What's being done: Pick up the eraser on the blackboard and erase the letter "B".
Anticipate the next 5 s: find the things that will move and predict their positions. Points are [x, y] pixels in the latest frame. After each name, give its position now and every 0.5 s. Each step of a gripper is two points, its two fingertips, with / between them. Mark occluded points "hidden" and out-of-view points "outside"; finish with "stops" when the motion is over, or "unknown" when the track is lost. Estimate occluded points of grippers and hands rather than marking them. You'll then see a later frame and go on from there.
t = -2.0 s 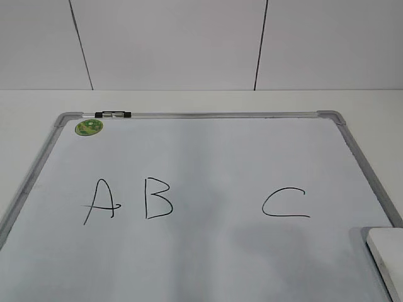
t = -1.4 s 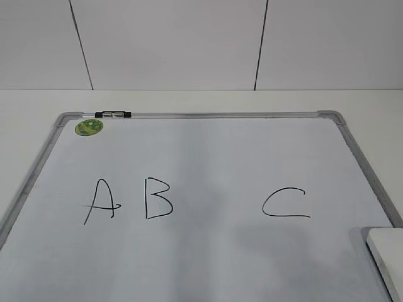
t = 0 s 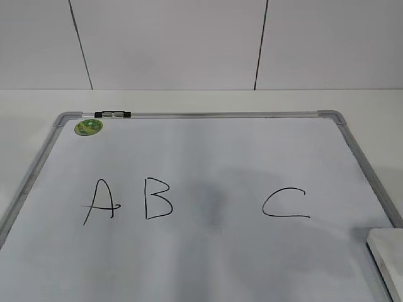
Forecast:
robot's left gripper: outside [40, 126]/[55, 127] [62, 147]/[75, 148] [66, 152]/[77, 154] [72, 153]/[74, 154] stops

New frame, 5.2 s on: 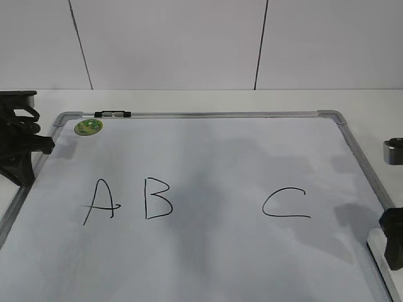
white eraser: [401, 267] [401, 267] [401, 267] [401, 267] [401, 267] [402, 268] [401, 252] [365, 202] [261, 175] [206, 178] [192, 188]
robot's right gripper: [395, 264]/outside [391, 266]/outside [386, 264]/outside [380, 270]/outside [385, 283]/outside [388, 284]/outside [389, 276]/outside [353, 178]/[395, 177] [234, 169]/[268, 162] [186, 175]/[215, 167] [175, 190]/[203, 177]

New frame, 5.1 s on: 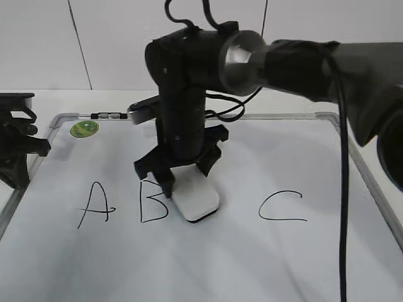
white eraser: [190, 189] [171, 203] [163, 209] [158, 213] [158, 210] [188, 183] [166, 191] [155, 197] [176, 183] [186, 187] [174, 214]
robot's right gripper: [169, 195]/[197, 181] [140, 211]/[169, 193] [136, 214]/[166, 196] [130, 219]/[160, 200] [132, 219]/[162, 200] [172, 182]/[201, 173] [157, 176]/[185, 163] [128, 199]/[158, 183] [168, 171]/[195, 161] [162, 131]/[192, 123] [136, 201]/[168, 182]

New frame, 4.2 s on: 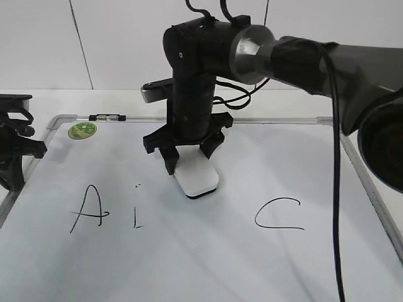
white eraser: [193, 171] [181, 198] [169, 225] [163, 232] [165, 212] [179, 188] [164, 187] [158, 185] [175, 165] [210, 137] [294, 128]
robot's right gripper: [175, 165]/[201, 155] [146, 136]/[178, 125] [132, 223]/[164, 200] [135, 244]/[165, 220] [138, 215]/[166, 193] [176, 176]/[203, 164] [149, 178]/[176, 164] [132, 187]/[160, 171] [172, 158]/[198, 150] [173, 111]/[202, 107] [277, 114]/[309, 114]

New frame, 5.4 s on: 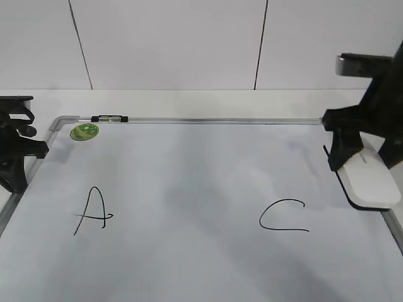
white eraser: [361, 172] [363, 183] [364, 193] stops
robot's left gripper: [68, 160]/[69, 160] [68, 161]/[69, 161] [69, 161]/[69, 161] [68, 161]/[69, 161] [68, 161]/[69, 161] [62, 160]/[75, 162] [48, 112]/[66, 115] outside outside stops
robot's right gripper: [336, 166]/[374, 168] [341, 183]/[376, 183] [343, 193]/[378, 192] [343, 193]/[378, 192] [348, 175]/[390, 173] [339, 145]/[377, 146] [352, 117]/[392, 119] outside outside stops

